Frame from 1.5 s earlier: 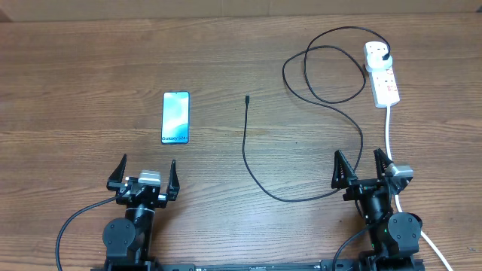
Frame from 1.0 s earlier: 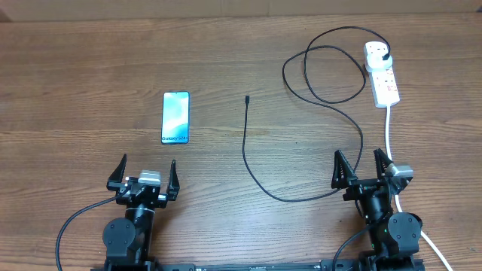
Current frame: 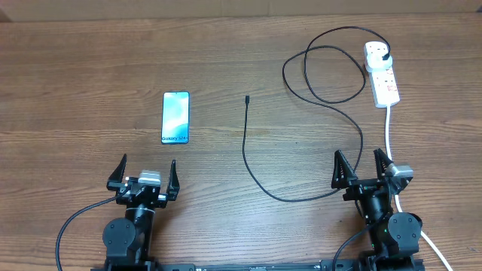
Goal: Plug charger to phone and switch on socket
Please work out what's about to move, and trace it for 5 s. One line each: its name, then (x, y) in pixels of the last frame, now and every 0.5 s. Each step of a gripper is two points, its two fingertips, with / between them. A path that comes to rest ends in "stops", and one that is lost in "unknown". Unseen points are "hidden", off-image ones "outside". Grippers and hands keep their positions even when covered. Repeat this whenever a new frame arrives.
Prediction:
robot's left gripper: (127, 156)/(169, 161) (127, 156)/(169, 161) (127, 156)/(169, 161) (127, 156)/(169, 161) (127, 156)/(169, 161) (127, 156)/(169, 161) (126, 128)/(171, 138) (138, 87)/(178, 94) (150, 75)/(186, 78) (150, 101)/(184, 98) (161, 107)/(195, 105)

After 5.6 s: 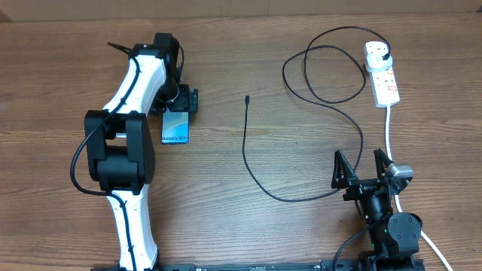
blue-screen Galaxy phone: (175, 117) (175, 117) (176, 118) (178, 118) (178, 117) (175, 111) (174, 107) (175, 109) (188, 117) (209, 119) (229, 112)
robot's left gripper: (159, 114)/(192, 112) (161, 115)/(191, 113) (163, 118)/(191, 117) (166, 118)/(189, 117) (166, 118)/(189, 117) (163, 111)/(186, 110) (162, 107)/(184, 106) (162, 108)/(184, 107) (181, 119)/(200, 110) (205, 133)/(219, 115) (226, 119)/(234, 96)

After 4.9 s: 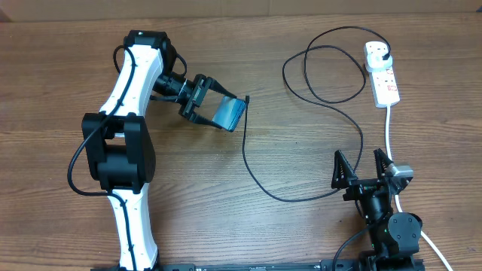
blue-screen Galaxy phone: (228, 113) (233, 106) (219, 111) (206, 117) (192, 122) (204, 111) (211, 106) (215, 107) (221, 109) (226, 112) (247, 119)
robot's left gripper: (223, 122)/(233, 100) (228, 116)/(236, 93) (216, 122)/(226, 101) (197, 128)/(209, 110) (183, 130)/(197, 114) (195, 112)/(211, 97) (198, 113)/(212, 96) (205, 114)/(218, 98) (207, 114)/(221, 98) (215, 117)/(229, 101) (238, 122)/(253, 107)
robot's right gripper: (339, 152)/(376, 149) (339, 152)/(376, 149) (339, 152)/(376, 149) (339, 152)/(376, 149) (329, 155)/(359, 148) (310, 128)/(334, 120) (277, 105)/(288, 105) (246, 118)/(259, 125) (251, 112)/(260, 121) (247, 115)/(255, 121) (248, 116)/(254, 121)

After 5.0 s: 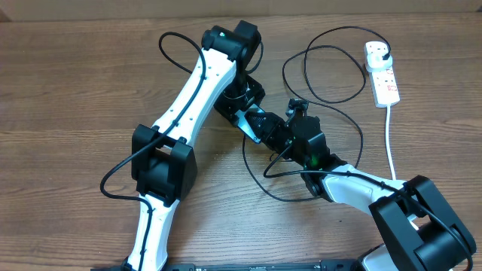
blue-screen Galaxy phone: (247, 119) (248, 119) (248, 119) (248, 117) (247, 120) (241, 127) (245, 122) (260, 104) (263, 81) (268, 74) (270, 69)
robot's left gripper: (238, 122)/(253, 107) (239, 123)/(255, 108) (239, 123)/(255, 108) (239, 123)/(255, 108) (240, 121)/(256, 106) (248, 114)/(248, 113) (221, 97)/(221, 97) (222, 86)/(232, 80) (238, 71)/(246, 65) (255, 67)/(262, 62) (260, 62)/(263, 60)
robot's right gripper: (248, 116)/(254, 121) (250, 117)/(254, 121) (250, 117)/(254, 120) (250, 116)/(253, 118) (251, 117)/(252, 119) (250, 120)/(250, 120) (253, 119)/(253, 119) (270, 99)/(270, 99) (273, 82)/(273, 82) (274, 75)/(274, 75) (275, 74)/(275, 74)

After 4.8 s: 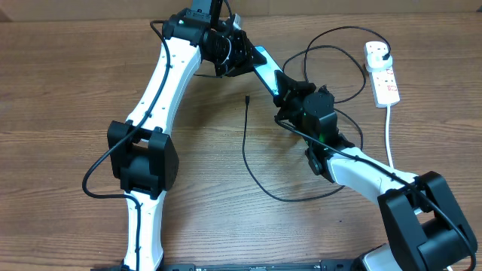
blue-screen Galaxy phone: (270, 72) (271, 66) (270, 62) (265, 60) (259, 59) (256, 58) (255, 57) (254, 56) (234, 55) (205, 56) (201, 57)
robot's left gripper: (258, 66)/(262, 62) (262, 56)/(265, 53) (264, 48)/(266, 47) (264, 47)/(265, 46) (259, 43)/(260, 43) (259, 44)/(261, 40) (265, 44)/(265, 43) (266, 43)/(266, 43) (235, 40)/(235, 40) (212, 48)/(212, 48) (207, 44)/(207, 44)
robot's right gripper: (274, 75)/(274, 75) (275, 71)/(275, 71) (270, 69)/(270, 69) (267, 69)/(267, 69) (258, 68)/(258, 68) (253, 70)/(253, 70) (251, 69)/(251, 69) (240, 74)/(237, 92) (242, 76)/(247, 98) (243, 121)/(266, 136) (249, 88)/(282, 92)

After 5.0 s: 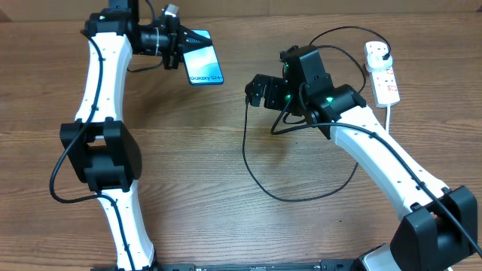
blue-screen Galaxy phone: (201, 57) (194, 57) (189, 56) stops
robot's left gripper: (207, 44)/(207, 44) (200, 44)/(200, 44) (196, 44)/(196, 43) (196, 44)/(196, 44) (196, 44)/(196, 44) (196, 46)/(196, 45) (196, 46)/(196, 46) (195, 47)/(195, 47) (195, 47)/(195, 47) (195, 47)/(195, 47) (198, 43)/(198, 42)
robot's right gripper: (249, 88)/(282, 92) (248, 94)/(268, 95) (245, 95)/(254, 95) (243, 98)/(251, 97) (246, 99)/(252, 99) (253, 103)/(253, 103) (262, 122)/(262, 122) (259, 126)/(260, 126) (259, 128)/(259, 128) (248, 130)/(248, 130) (228, 125)/(228, 125)

